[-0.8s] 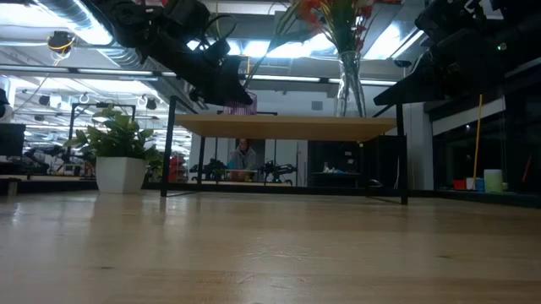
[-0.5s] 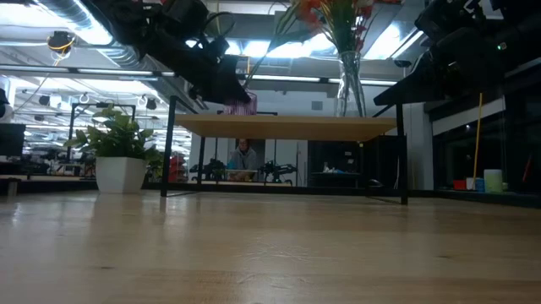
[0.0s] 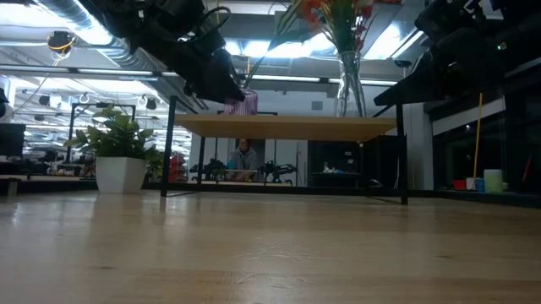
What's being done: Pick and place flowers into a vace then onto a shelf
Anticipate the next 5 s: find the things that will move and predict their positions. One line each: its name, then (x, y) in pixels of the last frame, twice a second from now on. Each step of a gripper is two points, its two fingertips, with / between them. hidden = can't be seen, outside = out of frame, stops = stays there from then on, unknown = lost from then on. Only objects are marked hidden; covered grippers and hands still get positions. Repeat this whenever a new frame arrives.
robot's left gripper: (233, 103)/(243, 99) (223, 97)/(231, 94) (210, 91)/(215, 88) (203, 93)/(204, 87) (203, 87)/(198, 79) (168, 77)/(167, 76) (143, 82)/(143, 82) (145, 70)/(145, 70) (148, 79)/(148, 78) stops
robot's right gripper: (375, 105)/(375, 105) (375, 105)/(375, 105) (375, 105)/(375, 105) (376, 105)/(375, 105) (375, 105)/(375, 105) (375, 104)/(375, 105) (372, 82)/(372, 82) (400, 53)/(399, 53) (428, 60)/(428, 60) (455, 55)/(454, 56) (456, 58)/(454, 59)

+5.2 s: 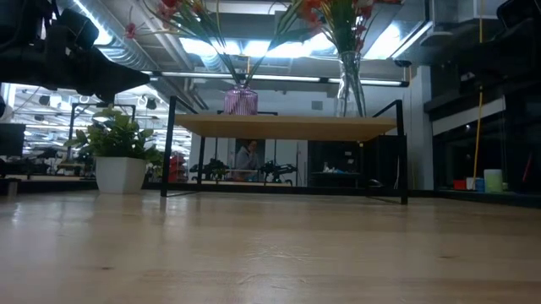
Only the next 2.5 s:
robot's right gripper: (456, 58)/(454, 59) (475, 49)/(473, 50) (478, 52)/(476, 53) stops

